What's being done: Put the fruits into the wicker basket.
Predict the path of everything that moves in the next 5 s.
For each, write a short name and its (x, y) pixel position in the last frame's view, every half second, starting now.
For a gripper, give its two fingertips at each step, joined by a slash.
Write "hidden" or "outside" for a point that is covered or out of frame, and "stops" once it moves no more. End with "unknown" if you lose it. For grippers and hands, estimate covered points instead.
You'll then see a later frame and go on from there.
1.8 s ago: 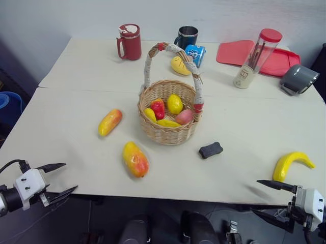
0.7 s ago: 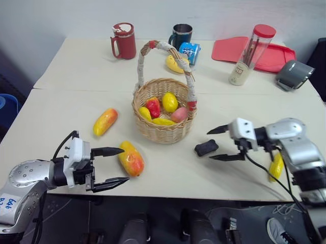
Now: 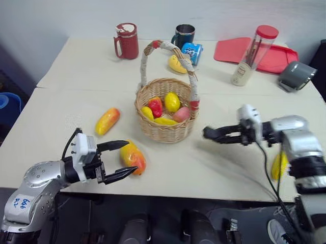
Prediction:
black eraser: (213, 134) (281, 138) (322, 142) (320, 147) (318, 148) stops
small yellow-orange mango: (107, 121) (103, 123) (102, 123) (101, 123) (99, 124) (95, 125) (90, 126) (127, 99) (148, 106) (150, 110) (149, 110)
large yellow-red mango: (132, 158) (130, 159) (129, 160) (128, 160) (127, 160) (125, 160) (123, 160) (125, 159) stops
yellow banana: (284, 160) (282, 155) (282, 152) (279, 154) (276, 154) (275, 153) (274, 151) (276, 151) stops
wicker basket: (167, 103) (161, 103) (159, 103) (159, 104) (158, 104) stops
left gripper: (129, 142)/(138, 167) (126, 138)/(135, 164) (113, 140)/(119, 166) (51, 165)/(51, 189) (23, 174)/(19, 195) (58, 147)/(60, 161) (94, 120)/(100, 126) (125, 88)/(134, 101) (102, 109)/(109, 131) (78, 133)/(81, 160) (113, 148)/(108, 173)
right gripper: (209, 131)/(211, 139) (275, 133)/(277, 141) (305, 134)/(304, 145) (249, 154)/(245, 180) (216, 157)/(208, 190) (214, 135)/(201, 166) (212, 113)/(195, 141) (223, 114)/(204, 139) (220, 140)/(211, 169) (217, 155)/(214, 187) (212, 153)/(209, 186)

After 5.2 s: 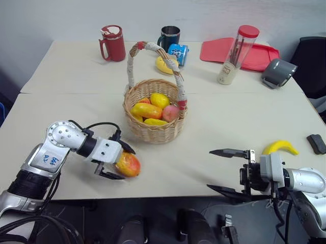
large yellow-red mango: (125, 162) (134, 139) (154, 107) (157, 97) (160, 97) (158, 97) (156, 98) (154, 97) stops
yellow banana: (275, 150) (279, 153) (277, 152) (277, 152) (277, 153) (275, 152) (274, 151) (240, 144) (161, 135) (142, 104) (143, 115)
left gripper: (135, 154)/(125, 178) (140, 127)/(131, 151) (143, 89)/(152, 109) (102, 119)/(111, 141) (101, 137)/(109, 160) (117, 139)/(123, 163) (132, 140)/(137, 167) (125, 133)/(132, 160) (110, 131)/(121, 155) (102, 132)/(116, 154) (103, 126)/(118, 149)
right gripper: (209, 152)/(206, 185) (213, 145)/(206, 173) (221, 130)/(208, 152) (236, 134)/(222, 157) (255, 142)/(241, 159) (263, 150)/(251, 159) (270, 159)/(261, 159) (245, 149)/(237, 153) (177, 137)/(171, 149) (156, 105)/(148, 118) (173, 109)/(166, 129)

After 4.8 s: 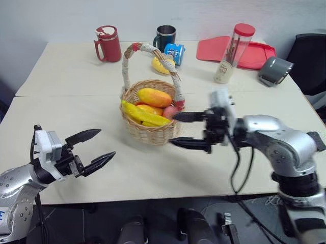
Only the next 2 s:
small yellow-orange mango: (148, 111) (145, 112) (186, 105) (225, 102) (241, 102)
large yellow-red mango: (154, 98) (151, 98) (195, 91) (237, 91) (253, 93)
yellow banana: (144, 115) (141, 115) (180, 107) (219, 101) (236, 101)
wicker basket: (152, 104) (149, 104) (195, 97) (235, 96) (249, 98)
left gripper: (101, 130)/(116, 152) (105, 120)/(120, 143) (117, 117)/(130, 139) (126, 113)/(137, 136) (119, 127)/(130, 149)
right gripper: (172, 117)/(168, 141) (173, 97)/(162, 111) (216, 97)/(209, 104) (256, 97)/(251, 101) (278, 115)/(267, 128)

